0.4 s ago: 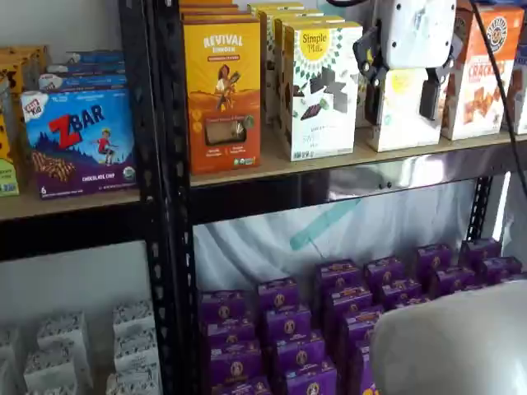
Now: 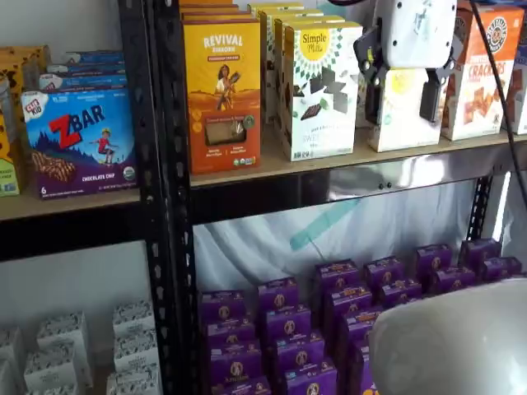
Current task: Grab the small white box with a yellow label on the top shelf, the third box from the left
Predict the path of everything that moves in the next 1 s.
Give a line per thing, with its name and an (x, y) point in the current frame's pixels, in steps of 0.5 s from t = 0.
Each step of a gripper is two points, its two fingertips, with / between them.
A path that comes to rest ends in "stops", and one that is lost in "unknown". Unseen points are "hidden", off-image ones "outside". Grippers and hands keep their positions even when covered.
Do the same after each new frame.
robot gripper: (371, 123)/(428, 120) (380, 116)/(432, 111) (390, 102)/(438, 95)

